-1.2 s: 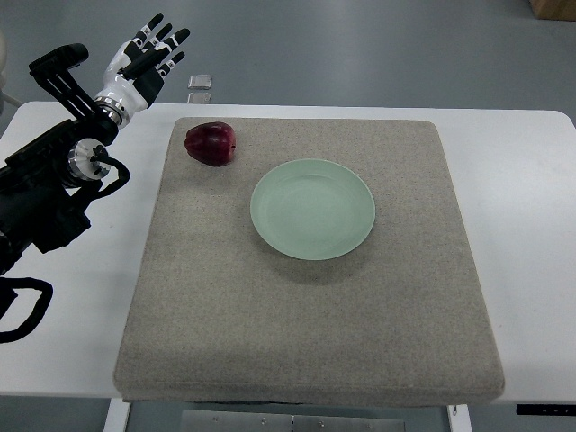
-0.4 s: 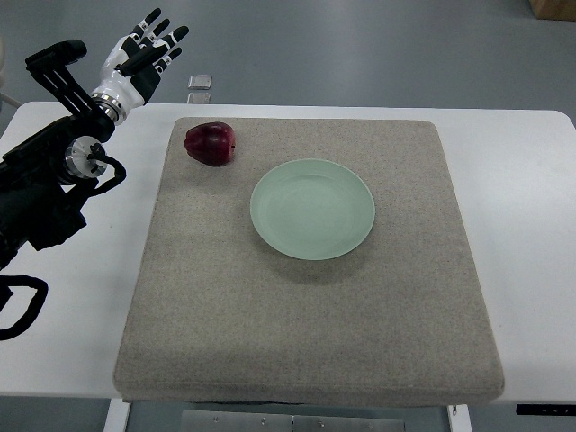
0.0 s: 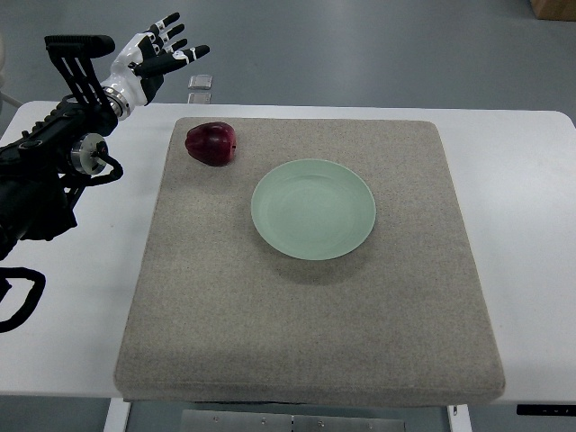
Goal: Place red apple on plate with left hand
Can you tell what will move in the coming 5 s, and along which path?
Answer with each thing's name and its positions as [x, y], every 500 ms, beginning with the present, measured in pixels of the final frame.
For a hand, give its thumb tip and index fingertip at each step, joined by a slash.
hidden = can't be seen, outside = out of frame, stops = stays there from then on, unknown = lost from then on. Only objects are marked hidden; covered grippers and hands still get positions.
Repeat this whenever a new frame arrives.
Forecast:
red apple: [211, 144] [211, 144] [211, 144] [208, 137] [209, 137] [210, 140] [209, 144] [226, 140] [257, 136] [302, 170] [304, 199]
black and white robot hand: [208, 49]/[177, 15] [239, 81]/[219, 26] [234, 135]/[245, 71] [218, 149]/[242, 87] [212, 158]/[239, 98] [209, 164]/[237, 112] [211, 170]/[234, 130] [230, 167]/[251, 132] [261, 165]/[284, 128] [301, 201]/[332, 165] [301, 229]/[333, 195]

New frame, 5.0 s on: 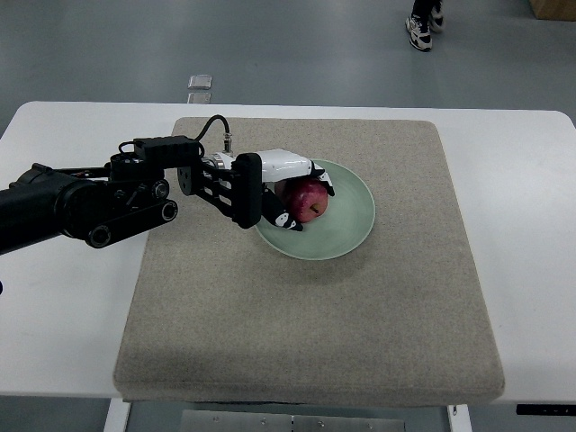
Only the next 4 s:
red apple: [304, 199] [301, 199] [299, 198] [296, 199] [294, 199] stops
black and white robot hand: [301, 229]/[333, 194] [299, 230]/[338, 186] [293, 227]/[339, 171] [258, 193]/[292, 138] [235, 146]/[249, 103] [214, 96]/[207, 67] [194, 46]/[166, 32] [189, 37]/[159, 24] [187, 34]/[158, 22]

